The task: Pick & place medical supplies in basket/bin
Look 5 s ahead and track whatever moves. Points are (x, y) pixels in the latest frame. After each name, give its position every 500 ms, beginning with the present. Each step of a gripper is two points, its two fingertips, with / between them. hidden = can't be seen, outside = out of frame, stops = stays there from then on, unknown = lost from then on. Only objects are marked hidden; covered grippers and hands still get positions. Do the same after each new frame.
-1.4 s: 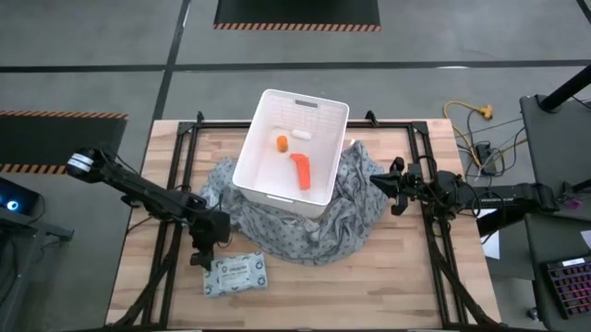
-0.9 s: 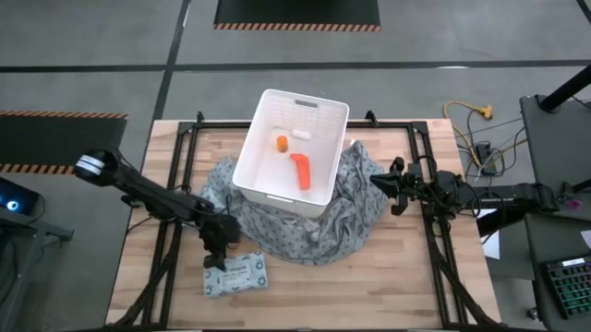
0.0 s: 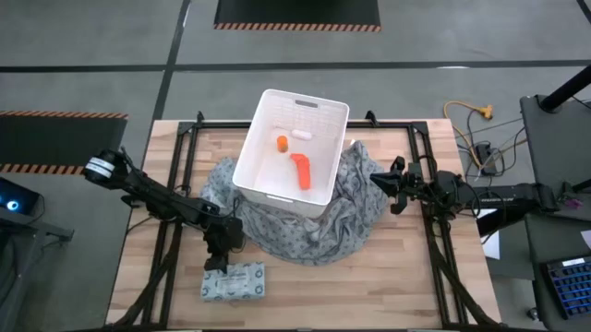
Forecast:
blue-and-white patterned packet: (233, 281) (235, 266) (242, 242) (271, 187) (292, 150) (282, 163) (290, 160) stops
robot's left gripper: (229, 270)/(228, 272) (227, 269)/(226, 271) (237, 230)/(235, 232) (273, 153)/(273, 156) (275, 142)/(276, 145) (270, 145)/(273, 152) (283, 111)/(287, 125) (242, 142)/(242, 147) (232, 181)/(232, 181) (236, 191)/(236, 191) (235, 191)/(235, 191)
robot's right gripper: (370, 177)/(370, 175) (370, 177)/(370, 175) (370, 177)/(370, 176) (370, 177)/(370, 176) (370, 177)/(370, 176) (370, 177)/(370, 176) (370, 177)/(370, 176) (370, 178)/(370, 176) (370, 178)/(370, 176) (370, 178)/(370, 176) (366, 194)/(366, 192)

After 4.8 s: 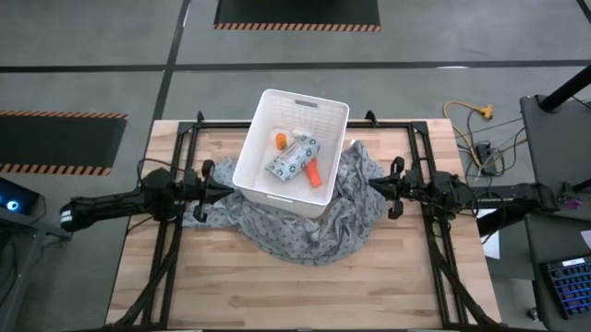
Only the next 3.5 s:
robot's right gripper: (368, 181)/(368, 179) (366, 198)/(366, 196) stops

